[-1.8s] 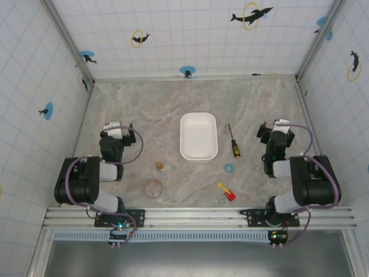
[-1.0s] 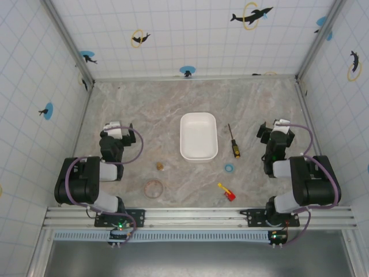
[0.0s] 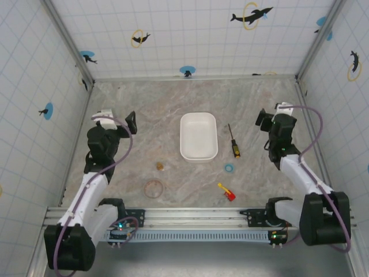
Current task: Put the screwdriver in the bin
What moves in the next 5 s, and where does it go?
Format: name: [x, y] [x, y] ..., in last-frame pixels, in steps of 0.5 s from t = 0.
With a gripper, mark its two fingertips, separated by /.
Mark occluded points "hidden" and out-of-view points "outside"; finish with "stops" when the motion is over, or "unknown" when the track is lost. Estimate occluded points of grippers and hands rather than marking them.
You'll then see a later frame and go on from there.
black and yellow screwdriver: [234, 142] [234, 142] [234, 142] [234, 142] [234, 142] [234, 142] [219, 117] [208, 101] [204, 117] [200, 133] [199, 138]
robot's left gripper: [113, 113]/[133, 112] [131, 126]/[147, 124] [136, 131]/[151, 128] [137, 132]/[152, 129] [139, 134]/[153, 130] [138, 134]/[153, 131] stops
robot's right gripper: [263, 110]/[285, 115] [237, 136]/[256, 139] [230, 148]/[247, 148] [231, 150]/[244, 149] [231, 149]/[240, 149] [233, 150]/[238, 150] [233, 138]/[238, 139] [202, 113]/[208, 113] [196, 133]/[201, 133] [198, 144]/[203, 144] [198, 148]/[203, 148]

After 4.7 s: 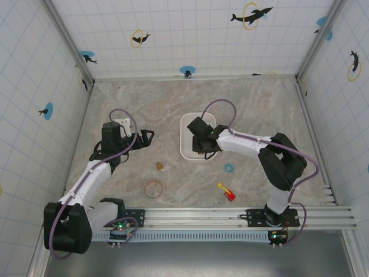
robot's left gripper: [138, 136]/[153, 133] [138, 136]/[153, 133] [138, 137]/[153, 133] [138, 137]/[153, 134] [137, 135]/[152, 132] [124, 121]/[143, 119] [112, 122]/[133, 121] [109, 129]/[129, 127] [110, 128]/[130, 127] [113, 128]/[133, 127] [112, 125]/[131, 125]
robot's right gripper: [198, 146]/[203, 146] [199, 150]/[204, 150] [197, 149]/[202, 150] [196, 149]/[204, 149] [195, 141]/[206, 141] [234, 115]/[247, 114] [260, 125]/[273, 126] [264, 125]/[277, 127] [266, 122]/[279, 125] stops

